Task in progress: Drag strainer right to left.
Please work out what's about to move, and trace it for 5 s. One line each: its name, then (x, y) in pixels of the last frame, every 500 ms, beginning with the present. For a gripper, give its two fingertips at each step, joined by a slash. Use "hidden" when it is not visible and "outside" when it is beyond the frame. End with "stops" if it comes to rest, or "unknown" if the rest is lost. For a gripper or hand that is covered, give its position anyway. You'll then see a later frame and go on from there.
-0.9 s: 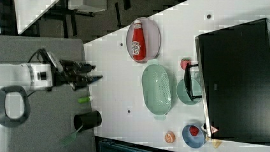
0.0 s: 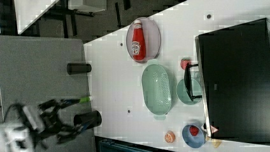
green oval strainer: (157, 89) (157, 89) (157, 90) (157, 91) (157, 92) (151, 92) (145, 92) (137, 92) (129, 92) (123, 92) (116, 93)
robot gripper: (81, 101)/(94, 119) (123, 88)/(131, 106) (146, 83)/(151, 100) (152, 84)/(156, 100) (159, 85)/(162, 100) (151, 85)/(153, 100) (143, 85)/(145, 100) (136, 86)/(138, 100) (130, 86)/(131, 100) (124, 86)/(126, 100) (119, 86)/(121, 100)

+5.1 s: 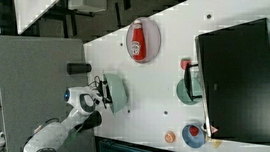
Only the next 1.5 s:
robot gripper: (118, 87)/(119, 100) (116, 87)/(117, 100) (112, 87)/(114, 100) (107, 88)/(109, 101)

